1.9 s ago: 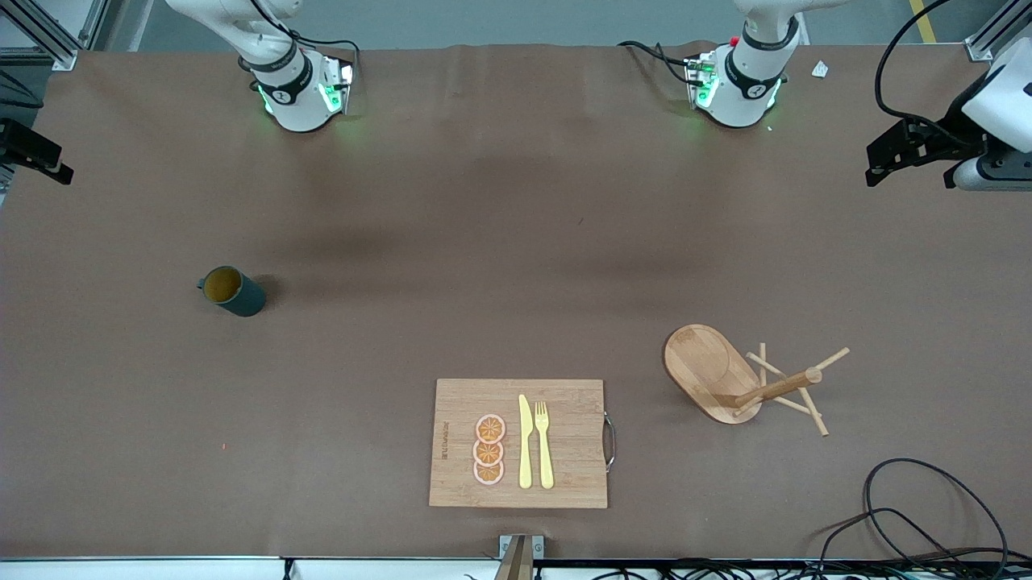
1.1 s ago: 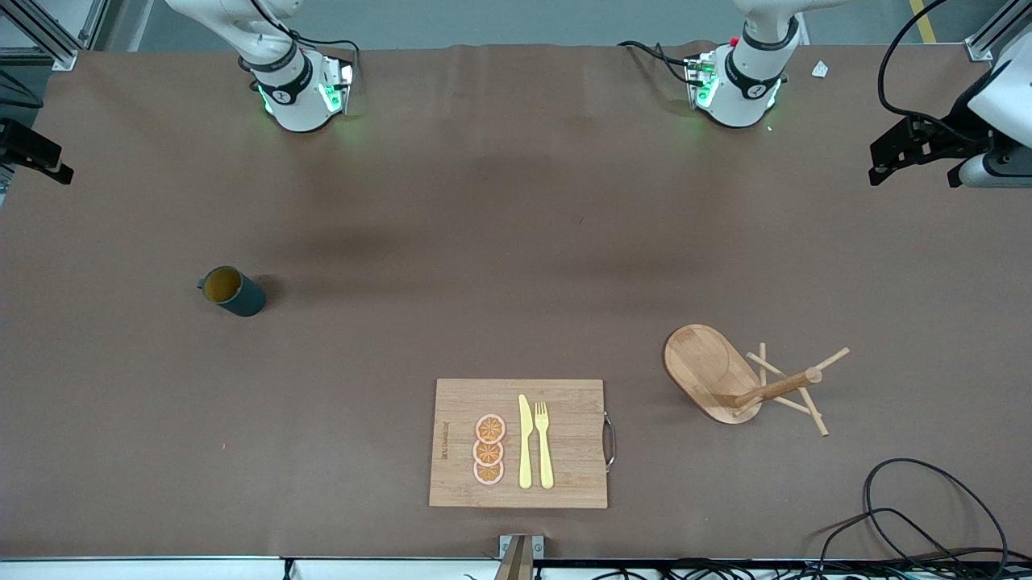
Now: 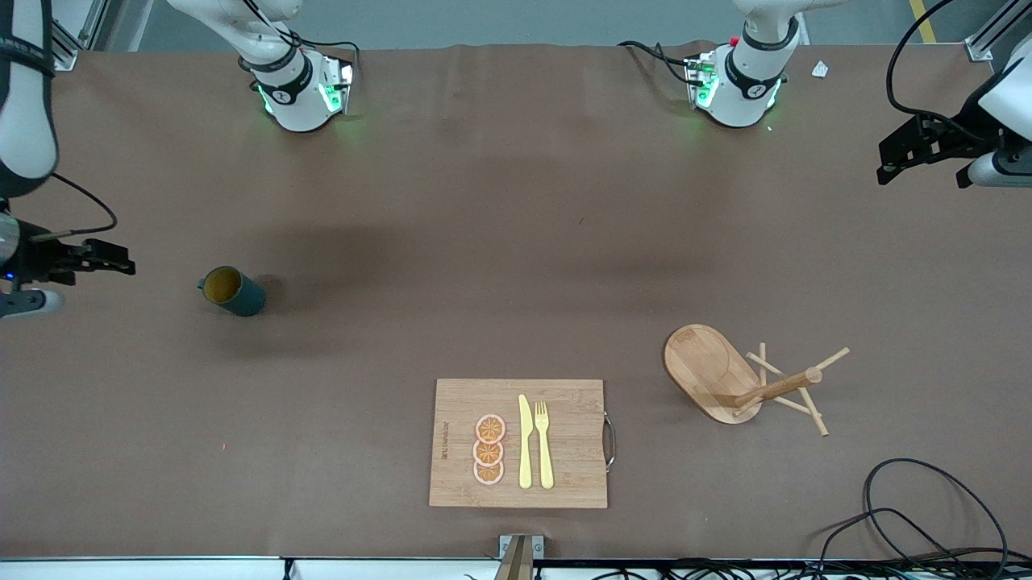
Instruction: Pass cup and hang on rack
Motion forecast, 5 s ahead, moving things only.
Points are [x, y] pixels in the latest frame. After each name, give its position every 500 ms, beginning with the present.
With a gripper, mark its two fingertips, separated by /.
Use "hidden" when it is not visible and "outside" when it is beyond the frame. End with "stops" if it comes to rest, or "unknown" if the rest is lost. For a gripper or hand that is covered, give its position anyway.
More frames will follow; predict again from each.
dark teal mug: [234, 292] [234, 292] [234, 292] [252, 288] [332, 277] [454, 270] [509, 284] [522, 292] stops
robot's left gripper: [882, 180]/[956, 182] [880, 179]/[953, 183] [874, 179]/[946, 183] [873, 180]/[945, 184] [871, 183]/[942, 188] [874, 184]/[945, 188] [897, 186]/[968, 188] [902, 189]/[974, 190] [899, 188]/[970, 190] [855, 193]/[921, 202] [729, 234]/[788, 246]
robot's right gripper: [76, 279]/[131, 269] [154, 297]/[198, 281] [196, 302]/[229, 287] [223, 295]/[225, 294] [302, 282]/[304, 281] [438, 265]/[440, 265] [502, 287]/[504, 287] [498, 287]/[519, 289] [433, 275]/[481, 280] [237, 292]/[293, 295] [90, 296]/[149, 297]

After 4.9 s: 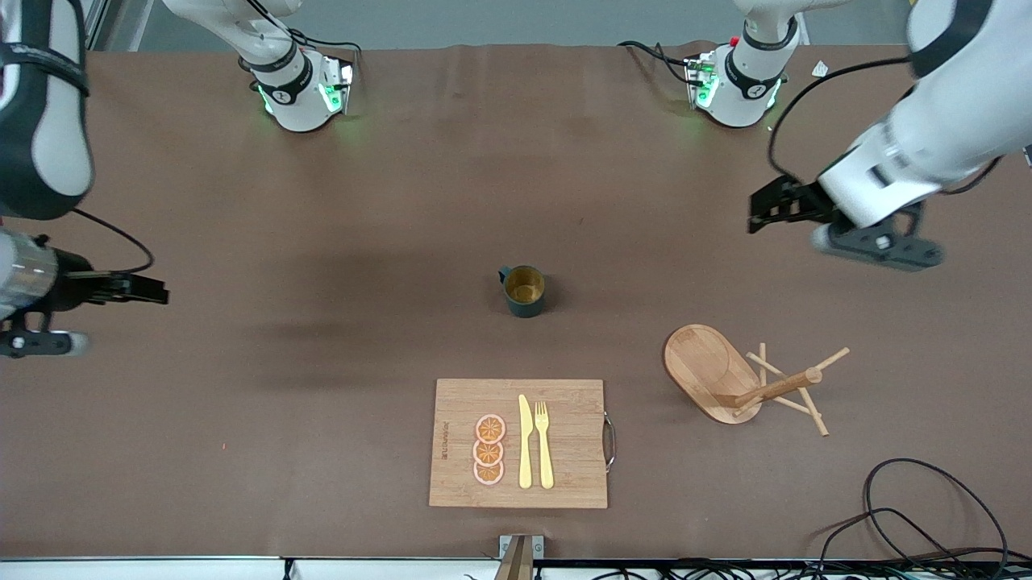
robot's left gripper: [752, 229]/[812, 242] [621, 247]/[675, 252] [509, 221]/[560, 216] [462, 225]/[508, 215] [462, 244]/[502, 228] [472, 261]/[506, 239] [482, 276]/[505, 259] [489, 286]/[512, 269] [495, 287]/[512, 275] stops
robot's right gripper: [105, 298]/[163, 297] [77, 292]/[135, 294] [64, 275]/[124, 277] [46, 227]/[109, 229] [44, 203]/[108, 206] [28, 190]/[93, 193] [21, 187]/[87, 190] [20, 187]/[86, 190] [18, 188]/[85, 191] stops

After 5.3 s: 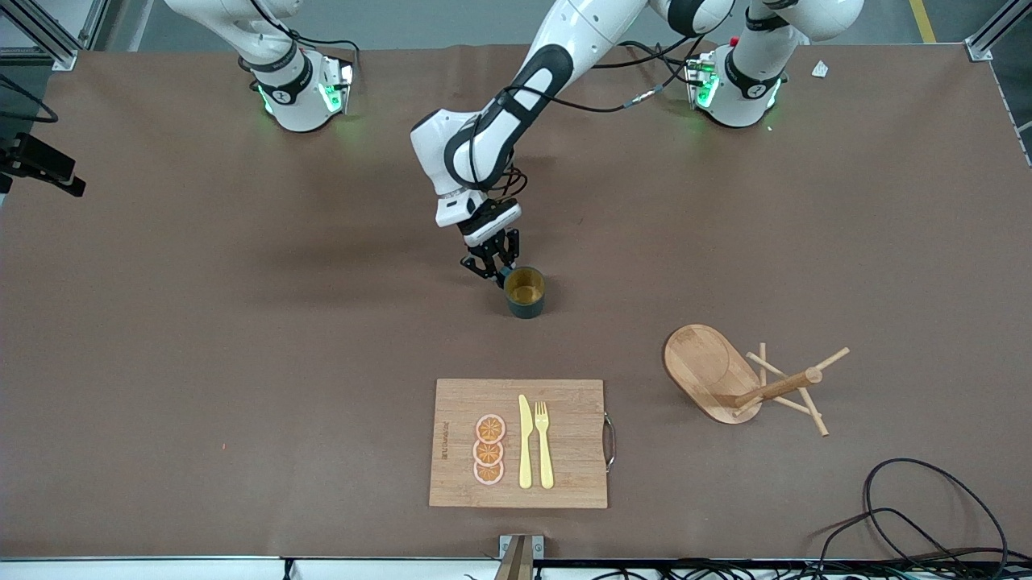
dark teal mug: [524, 292] [527, 297] [536, 300] [547, 304] [578, 315] [608, 327] [643, 330] [674, 333] [700, 339] [711, 344] [730, 354]
robot's left gripper: [503, 287]/[514, 279] [505, 289]/[512, 284] [503, 296]/[511, 290] [513, 295]/[521, 288] [545, 290]/[552, 281] [585, 310]/[591, 300] [616, 317]/[621, 306] [681, 329]/[683, 317] [708, 337]/[710, 325] [712, 344]/[713, 331] [737, 359]/[736, 346]

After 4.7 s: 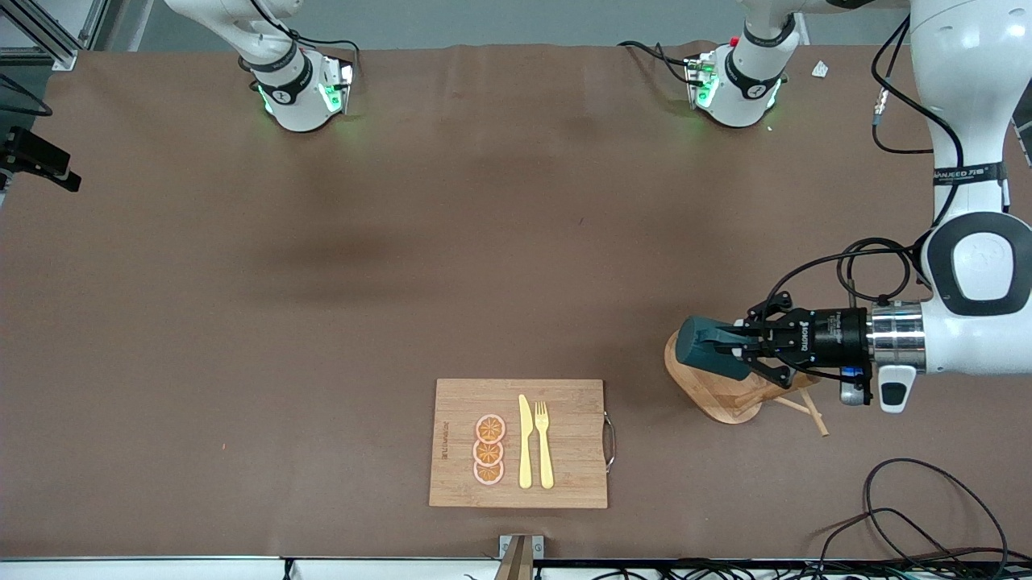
dark teal mug: [714, 346] [735, 356] [737, 356] [748, 357] [755, 359] [751, 363] stops
robot's left gripper: [716, 348]/[717, 335] [744, 359]/[744, 346] [745, 356]/[745, 343] [762, 349]/[762, 338] [765, 354]/[765, 343] [761, 357]/[761, 346] [771, 362]/[770, 347] [781, 378]/[779, 329] [796, 325]/[805, 280] [817, 293]/[863, 272] [898, 268]/[967, 265]

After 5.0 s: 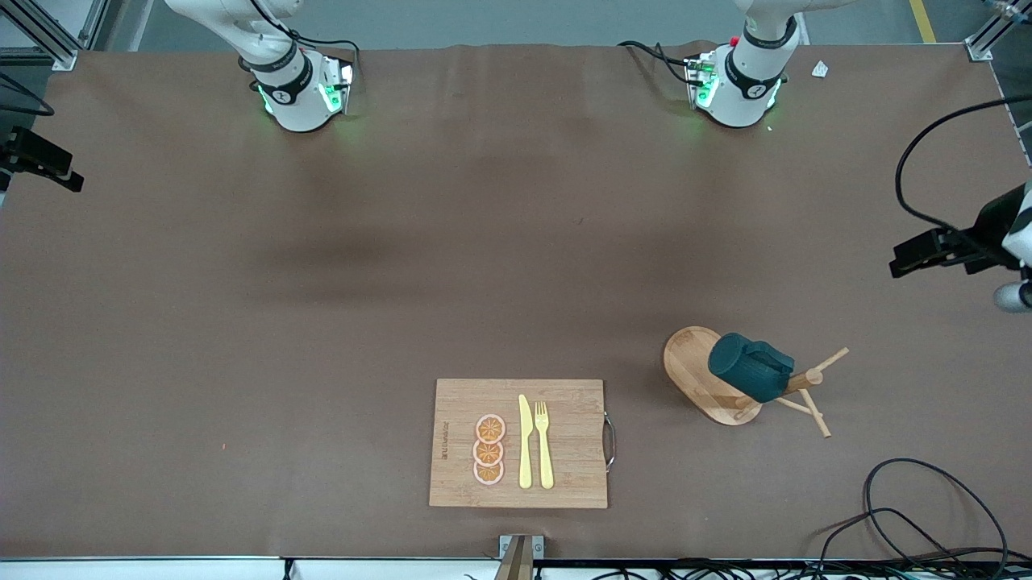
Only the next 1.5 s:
robot's left gripper: [897, 270]/[966, 266] [878, 215]/[953, 214] [870, 208]/[942, 200] [888, 184]/[960, 179]

